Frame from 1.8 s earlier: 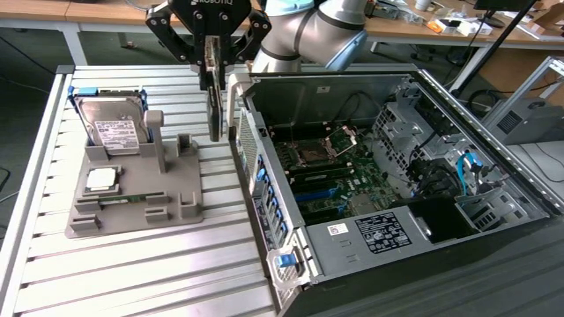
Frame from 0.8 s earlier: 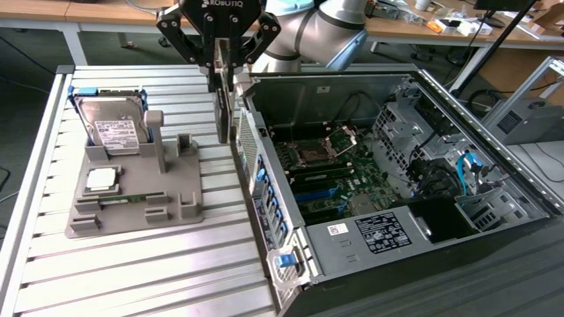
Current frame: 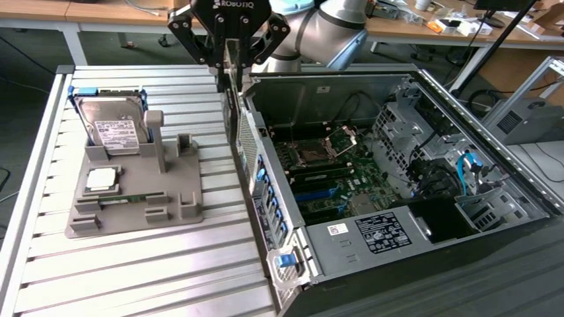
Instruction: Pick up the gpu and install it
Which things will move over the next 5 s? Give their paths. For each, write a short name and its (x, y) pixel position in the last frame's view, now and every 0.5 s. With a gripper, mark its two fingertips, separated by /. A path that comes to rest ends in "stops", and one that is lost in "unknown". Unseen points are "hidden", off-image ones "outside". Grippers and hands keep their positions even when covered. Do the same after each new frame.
graphics card: (232, 100) (236, 100) (240, 100) (244, 100) (248, 100) (252, 100) (256, 100) (258, 100) (261, 100) (264, 100) (267, 100)
gripper: (235, 87)/(222, 87) (240, 87)/(227, 87) (244, 87)/(232, 87) (248, 87)/(236, 87) (253, 87)/(240, 87) (256, 87)/(244, 87) (260, 87)/(248, 87) (263, 87)/(251, 87) (265, 87)/(253, 87) (268, 87)/(256, 87) (271, 87)/(259, 87)

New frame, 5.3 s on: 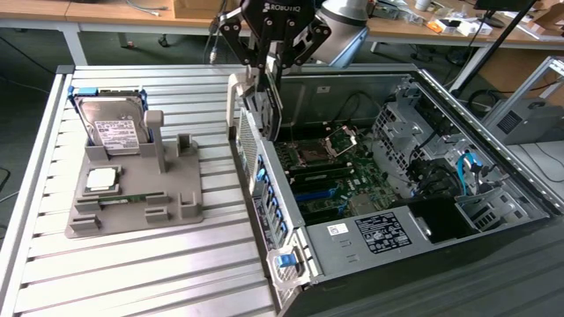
graphics card: (269, 100) (272, 100) (275, 100) (278, 100) (281, 100) (284, 99) (287, 99) (290, 98) (294, 98) (298, 98) (301, 98)
gripper: (273, 87)/(261, 87) (277, 86)/(265, 87) (279, 86)/(268, 87) (282, 86)/(270, 87) (285, 86)/(274, 86) (289, 86)/(278, 86) (292, 86)/(281, 86) (295, 86)/(284, 86) (299, 86)/(287, 86) (302, 86)/(291, 86) (305, 86)/(294, 86)

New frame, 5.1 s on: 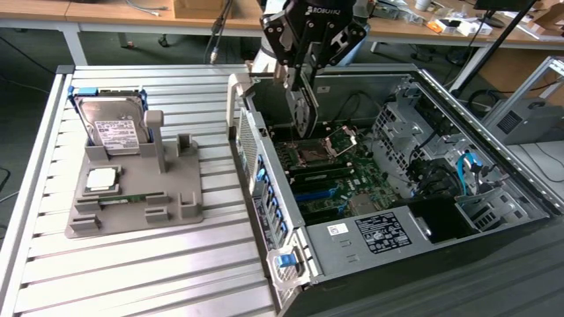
graphics card: (301, 98) (306, 98) (310, 98) (314, 97) (317, 97) (321, 97) (324, 97) (328, 97) (331, 97) (336, 97) (338, 97)
gripper: (305, 86)/(294, 86) (309, 86)/(298, 86) (314, 86)/(303, 86) (318, 86)/(307, 86) (323, 86)/(312, 86) (326, 86)/(315, 86) (330, 86)/(319, 86) (333, 86)/(323, 86) (337, 86)/(326, 86) (340, 86)/(330, 86) (344, 86)/(333, 86)

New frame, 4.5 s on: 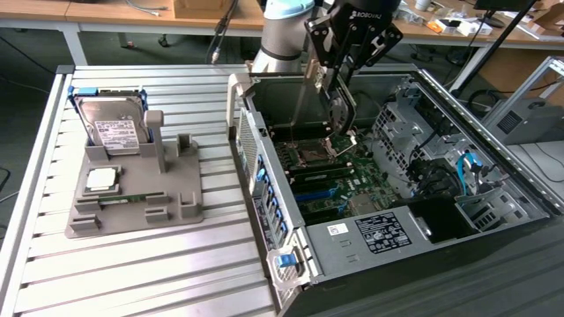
graphics card: (336, 97) (338, 97) (341, 97) (345, 97) (347, 98) (349, 99) (350, 100) (352, 101) (354, 102) (357, 102) (362, 103)
gripper: (340, 86)/(330, 86) (344, 86)/(333, 86) (347, 86)/(337, 86) (350, 87)/(340, 87) (352, 88)/(343, 88) (354, 89)/(344, 89) (356, 90)/(346, 90) (358, 91)/(348, 92) (360, 93)/(350, 93) (363, 94)/(353, 94) (366, 95)/(357, 96)

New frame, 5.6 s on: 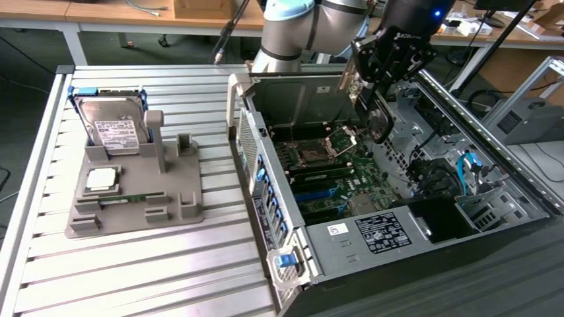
graphics card: (371, 105) (380, 107) (382, 109) (384, 110) (385, 112) (385, 114) (386, 117) (386, 119) (385, 122) stops
gripper: (378, 98)/(369, 98) (389, 100)/(380, 100) (390, 102)/(382, 102) (391, 104)/(382, 105) (393, 106)/(384, 107) (393, 109)/(385, 110) (394, 112)/(385, 112) (394, 115)/(386, 115) (393, 118)/(385, 118) (392, 120)/(384, 121) (392, 122)/(383, 123)

